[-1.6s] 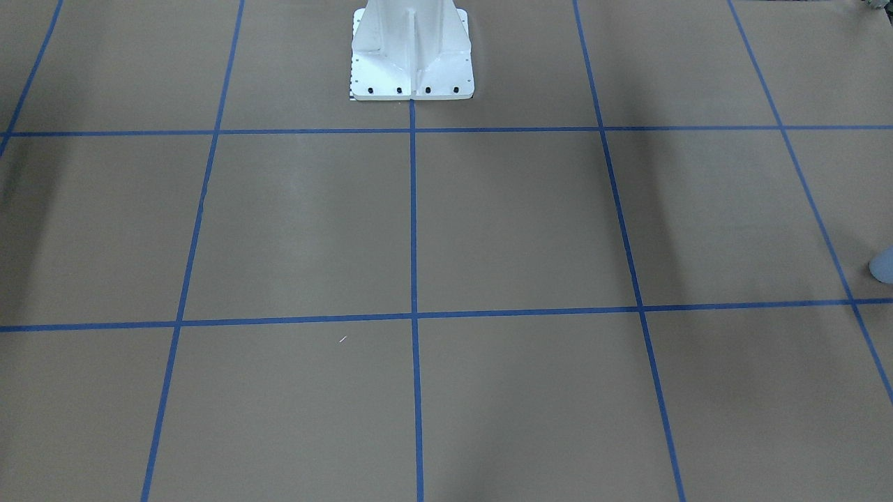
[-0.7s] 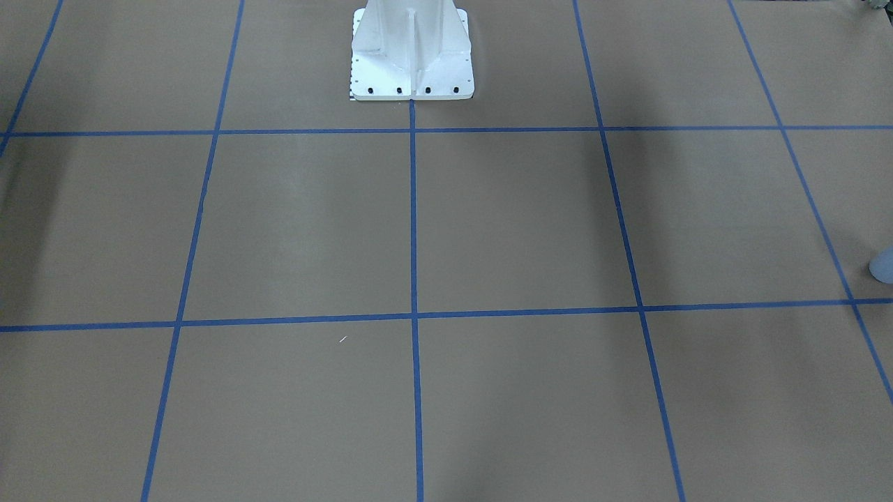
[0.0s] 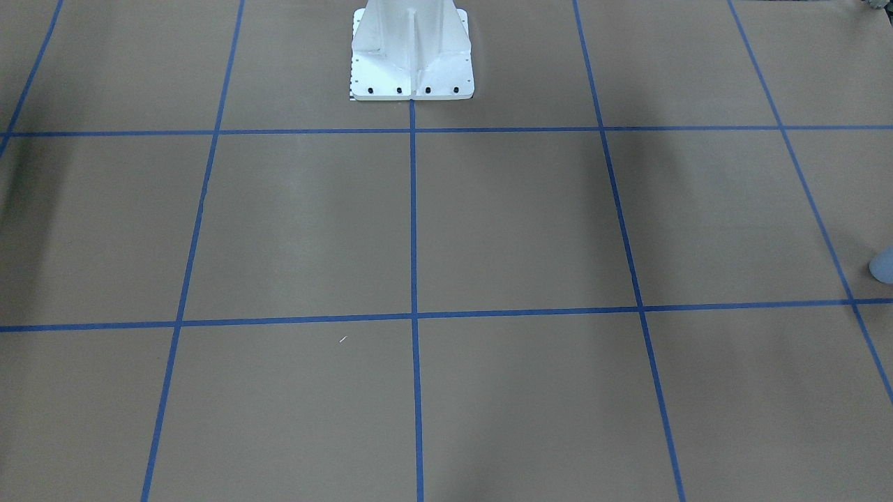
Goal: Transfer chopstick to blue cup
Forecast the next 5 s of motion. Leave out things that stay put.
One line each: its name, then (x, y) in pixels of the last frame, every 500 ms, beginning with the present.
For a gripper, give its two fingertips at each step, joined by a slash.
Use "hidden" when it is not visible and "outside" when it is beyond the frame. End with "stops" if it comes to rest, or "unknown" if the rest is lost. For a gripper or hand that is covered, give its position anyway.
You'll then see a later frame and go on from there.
blue cup: (889, 262) (889, 262) (889, 262) (889, 262) (889, 262) (889, 262) (888, 262) (870, 261) (767, 265) (664, 268) (564, 253)
robot's left gripper: outside outside outside outside outside/(890, 242) outside/(887, 252) outside outside (868, 252)/(866, 251) (686, 266)/(683, 266) (510, 238)/(507, 239)
robot's right gripper: outside outside outside (13, 261)/outside stops

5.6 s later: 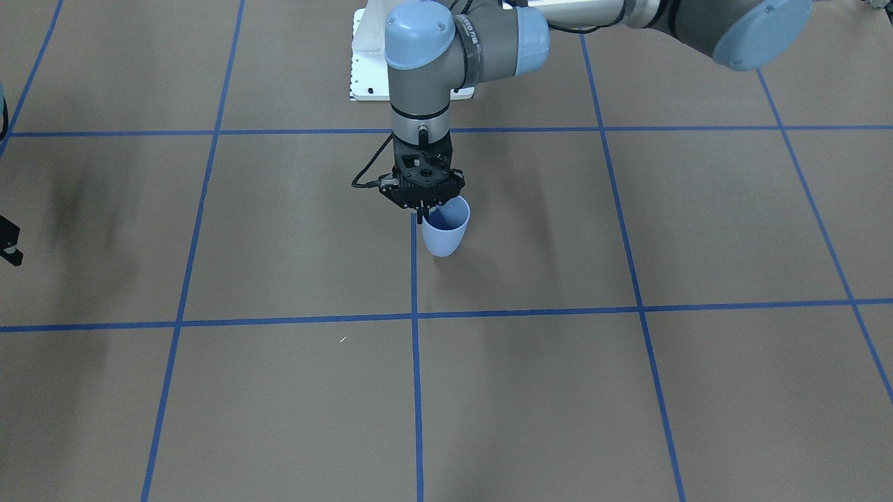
blue cup: (445, 226) (430, 219) (416, 212) (409, 209) stops
robot's left gripper: (423, 220)/(420, 220) (402, 208)/(400, 208) (391, 204)/(389, 204) (389, 204)/(387, 204) (391, 204)/(387, 204) (406, 194)/(361, 192) (485, 220)/(427, 213) (720, 275)/(655, 259) outside/(881, 263) outside outside
robot's right gripper: (20, 261)/outside (21, 261)/outside (21, 261)/outside (23, 261)/outside (24, 261)/outside (26, 262)/outside (28, 262)/outside outside outside outside outside

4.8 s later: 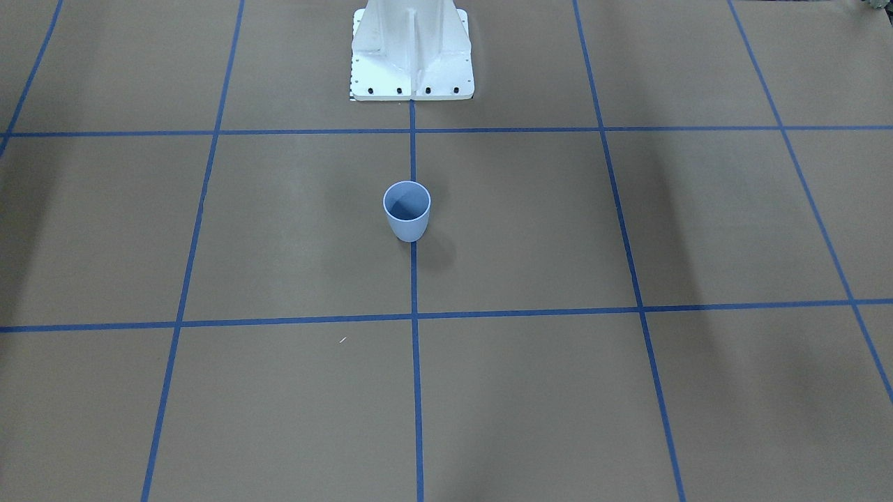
robot's right gripper: outside outside outside outside outside outside outside outside outside outside (136, 255)/(131, 260)

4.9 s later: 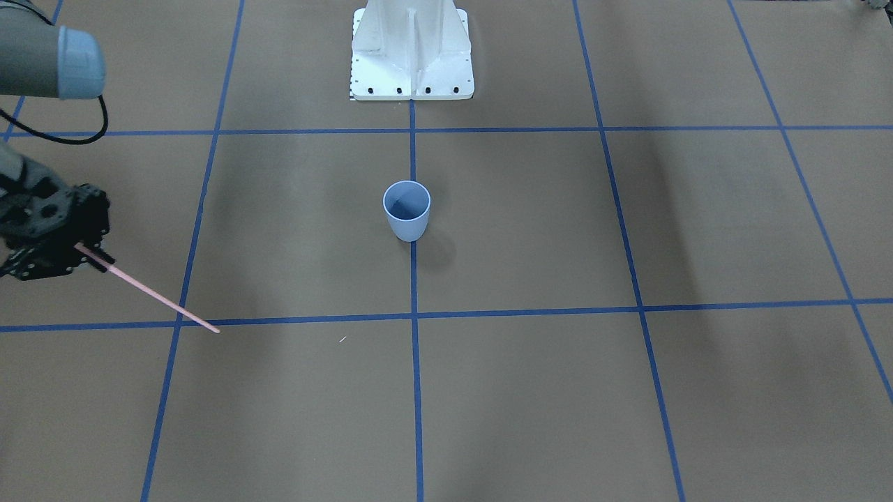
pink chopstick: (148, 289) (276, 237) (349, 197) (368, 175) (371, 163) (375, 167) (380, 174) (385, 181) stops
robot's right gripper: (112, 261)/(108, 266) (240, 210)/(236, 215) (313, 161)/(310, 166) (330, 136)/(328, 141) (333, 128)/(330, 132) (345, 132)/(342, 136) (353, 128)/(344, 144) (358, 113)/(334, 154) (323, 165)/(276, 202) (189, 264)/(121, 294) outside

